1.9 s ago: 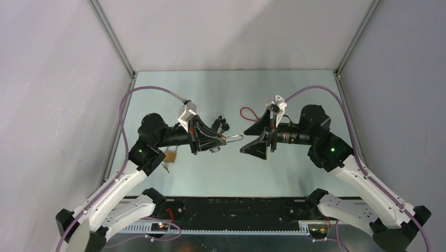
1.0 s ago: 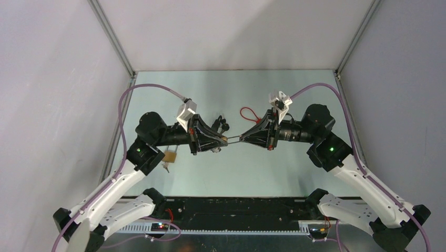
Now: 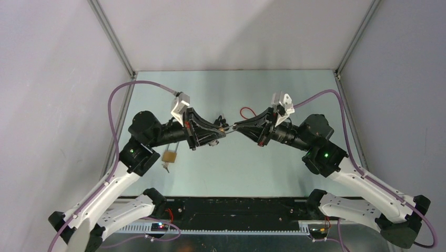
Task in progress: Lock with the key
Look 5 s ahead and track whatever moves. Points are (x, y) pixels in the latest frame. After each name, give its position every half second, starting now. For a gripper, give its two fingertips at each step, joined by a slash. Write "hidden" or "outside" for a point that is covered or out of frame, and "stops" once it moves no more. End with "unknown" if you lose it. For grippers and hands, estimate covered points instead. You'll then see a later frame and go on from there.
small brass padlock: (227, 129) (227, 121) (231, 126) (230, 130) (230, 129) (232, 129) (238, 141) (239, 145) (239, 145) (231, 132) (223, 120)
key with figurine keychain: (213, 141) (215, 135) (215, 138) (215, 142) (217, 138) (220, 138) (229, 152) (232, 155) (232, 158) (227, 149) (220, 141)
robot's left gripper: (228, 133)/(228, 133) (225, 124)/(225, 124) (226, 129)/(227, 129) (227, 132)/(227, 133) (226, 130)/(226, 131) (225, 126)/(228, 141) (234, 132)/(235, 143) (239, 146)/(238, 153) (240, 151)/(240, 151) (237, 132)/(237, 132) (228, 122)/(228, 122)
robot's right gripper: (230, 127)/(230, 127) (241, 130)/(245, 122) (234, 125)/(238, 118) (230, 122)/(230, 122) (229, 130)/(230, 126) (237, 126)/(237, 126) (240, 141)/(240, 141) (240, 145)/(240, 145) (238, 147)/(240, 143) (241, 138)/(249, 127) (224, 139)/(229, 125)

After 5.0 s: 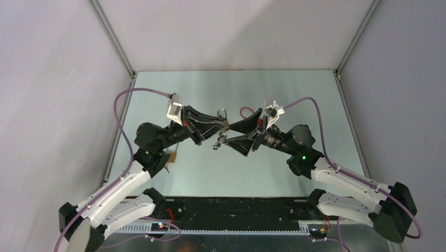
small brass padlock: (223, 120) (222, 120) (206, 121) (206, 119) (240, 140) (250, 153) (254, 158) stops
key with figurine keychain: (220, 141) (220, 141) (223, 150) (232, 148) (260, 145) (262, 157) (260, 161) stops
robot's left gripper: (227, 122)/(227, 122) (227, 122)/(227, 122) (220, 126)/(220, 126) (208, 118)/(208, 118) (242, 140)/(242, 140) (252, 156)/(252, 156) (250, 158)/(255, 158) (225, 144)/(239, 143) (171, 136)/(187, 126) (162, 143)/(173, 131) (168, 145)/(179, 133)
robot's right gripper: (224, 139)/(228, 125) (217, 134)/(219, 128) (216, 138)/(216, 138) (226, 148)/(226, 148) (260, 138)/(260, 138) (263, 150)/(263, 150) (258, 153)/(263, 155) (260, 143)/(276, 150) (264, 144)/(280, 152) stops

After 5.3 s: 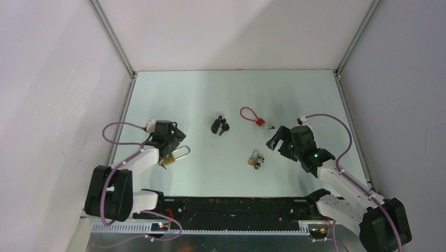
large long-shackle brass padlock: (176, 156) (176, 156) (176, 157) (193, 159) (202, 160) (204, 160) (204, 160) (208, 159) (213, 160) stops
silver keys on ring: (162, 165) (161, 165) (160, 164) (174, 161) (182, 161) (184, 161) (185, 163) (189, 164) (192, 164) (193, 163) (194, 161)
robot's left gripper: (172, 148)/(183, 136) (159, 149)/(174, 137) (162, 158)/(176, 149) (181, 158)/(196, 152) (191, 158)/(209, 152) (187, 158)/(204, 153) (189, 161)/(203, 157) (197, 164)/(206, 160) (199, 164)/(214, 158) (196, 160)/(211, 157) (202, 158)/(207, 157)
robot's right gripper: (268, 143)/(283, 151) (269, 143)/(284, 151) (270, 144)/(285, 152) (271, 145)/(286, 153) (266, 147)/(279, 152) (236, 155)/(247, 155) (224, 153)/(234, 152) (234, 149)/(244, 148) (244, 145)/(254, 146) stops

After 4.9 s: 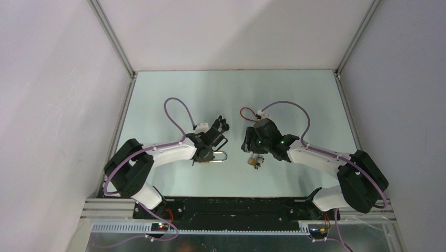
large long-shackle brass padlock: (212, 157) (213, 151) (219, 148) (222, 147) (229, 139) (236, 133) (239, 135) (240, 136) (240, 135) (242, 135) (243, 130)
silver keys on ring: (194, 161) hidden hidden hidden hidden (219, 133) (215, 135) (213, 136) hidden hidden (219, 139)
robot's left gripper: (203, 158)/(207, 157) (201, 154)/(207, 153) (204, 150)/(210, 149) (206, 148)/(212, 148) (199, 144)/(215, 145) (202, 128)/(219, 135) (222, 115)/(233, 130) (239, 123)/(241, 137) (239, 133)/(238, 136) (240, 138)/(239, 140) (240, 129)/(241, 131)
robot's right gripper: (242, 147)/(253, 148) (230, 150)/(242, 150) (226, 148)/(236, 142) (228, 149)/(229, 147) (231, 144)/(231, 144) (247, 131)/(247, 131) (254, 135)/(254, 135) (258, 133)/(258, 133) (259, 131)/(259, 131) (258, 130)/(258, 130) (259, 131)/(262, 119)

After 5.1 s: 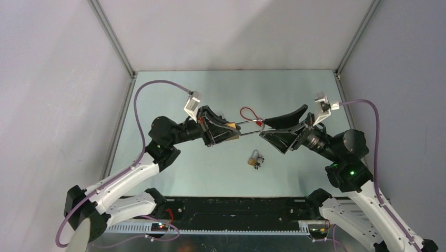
large long-shackle brass padlock: (243, 129) (242, 132) (240, 136) (239, 141) (237, 141) (233, 133) (230, 123) (229, 112) (233, 111) (237, 126) (234, 128)
silver keys on ring: (219, 139) (218, 143) (216, 146) (215, 148) (214, 148) (210, 143) (207, 135) (207, 125) (212, 122) (217, 135) (213, 138)
robot's left gripper: (240, 129)/(240, 130) (239, 133)/(239, 134) (239, 137)/(239, 138) (239, 142)/(239, 143) (239, 142)/(238, 143) (237, 134)/(237, 135) (235, 124)/(234, 125) (234, 108)/(234, 109) (238, 110)/(238, 111) (240, 126)/(240, 126) (234, 126)/(235, 127)
robot's right gripper: (260, 130)/(264, 119) (257, 131)/(261, 125) (254, 133)/(257, 127) (251, 135)/(251, 135) (247, 134)/(247, 134) (241, 126)/(241, 126) (235, 115)/(235, 115) (232, 99)/(232, 99) (241, 100)/(241, 100) (241, 134)/(248, 127) (243, 133)/(246, 129)

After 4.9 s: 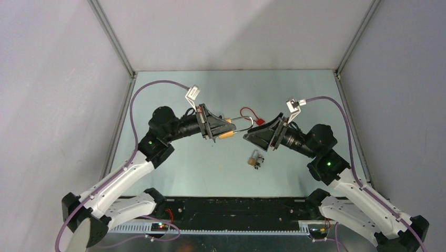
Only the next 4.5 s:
large long-shackle brass padlock: (234, 127) (233, 130) (238, 133) (243, 138) (243, 141) (245, 139) (255, 132) (243, 137) (220, 166) (215, 165)
silver keys on ring: (213, 137) (213, 140) (216, 141) (222, 144) (222, 149) (222, 147) (219, 140) (208, 137) (206, 151) (212, 155)
robot's left gripper: (235, 125)/(235, 126) (234, 130)/(235, 130) (233, 131)/(235, 139) (228, 138)/(229, 147) (227, 144)/(227, 148) (227, 144)/(227, 144) (221, 138)/(221, 138) (206, 135)/(206, 135) (206, 150)/(206, 150) (207, 154)/(212, 154)
robot's right gripper: (244, 135)/(247, 130) (240, 128)/(240, 128) (246, 129)/(246, 129) (251, 135)/(251, 135) (251, 137)/(251, 137) (253, 137)/(253, 136) (263, 129)/(263, 129) (246, 136)/(246, 136) (222, 160)/(222, 160) (218, 157)/(221, 158)

